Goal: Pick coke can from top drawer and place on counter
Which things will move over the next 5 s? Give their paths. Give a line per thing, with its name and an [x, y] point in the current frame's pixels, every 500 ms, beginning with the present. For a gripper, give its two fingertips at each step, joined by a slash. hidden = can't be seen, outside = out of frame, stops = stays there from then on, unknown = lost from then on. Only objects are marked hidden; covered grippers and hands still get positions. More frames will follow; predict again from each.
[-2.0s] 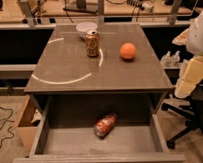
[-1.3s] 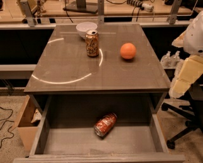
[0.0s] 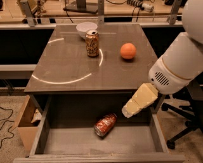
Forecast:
robot gripper with yellow fingers: [126, 114]/[164, 78] [121, 116]/[170, 100] [118, 114]/[171, 106] [114, 112]/[168, 109] [108, 114]/[161, 115] [106, 113]/[158, 122] [99, 111]/[147, 126] [94, 110]/[140, 126] [95, 111]/[139, 128] [97, 114]/[138, 131] [97, 116]/[137, 132]

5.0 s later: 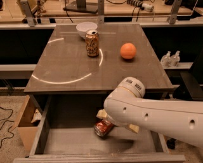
red coke can: [105, 125] [105, 125] [105, 125] [105, 125] [105, 125] [105, 125] [105, 125] [106, 125] [109, 127] stops
robot gripper with yellow fingers: [97, 116]/[137, 132] [95, 116]/[133, 130] [95, 116]/[133, 129] [95, 114]/[132, 129] [95, 114]/[132, 130] [95, 115]/[131, 131] [95, 117]/[131, 134] [97, 119]/[123, 132] [100, 122]/[119, 130] stops

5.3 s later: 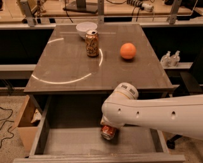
red coke can: [110, 126] [110, 124] [110, 122] [110, 117] hidden hidden [64, 85] [67, 78] [71, 70] [69, 65] [68, 59]
robot gripper with yellow fingers: [101, 123]/[119, 128] [101, 121]/[120, 124] [100, 119]/[120, 121] [98, 113]/[118, 113] [90, 112]/[111, 109] [69, 102]/[90, 93] [51, 87]/[72, 75] [54, 80]/[74, 68] [57, 73]/[77, 60] [56, 67]/[76, 54] [56, 62]/[75, 48]

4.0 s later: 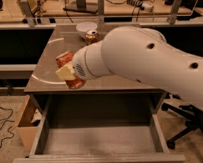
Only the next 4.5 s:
red coke can: [71, 70] [69, 65] [68, 59] [68, 56] [70, 58] [72, 59] [73, 63] [74, 66] [75, 67] [75, 67]
robot gripper with yellow fingers: [57, 73]/[77, 60] [56, 67]/[76, 54] [56, 62]/[75, 48] [56, 59]/[75, 45] [59, 60]/[77, 47] [62, 62]/[79, 49] [63, 65]/[80, 53] [64, 68]/[81, 57] [65, 69]/[83, 58] [66, 69]/[83, 59]

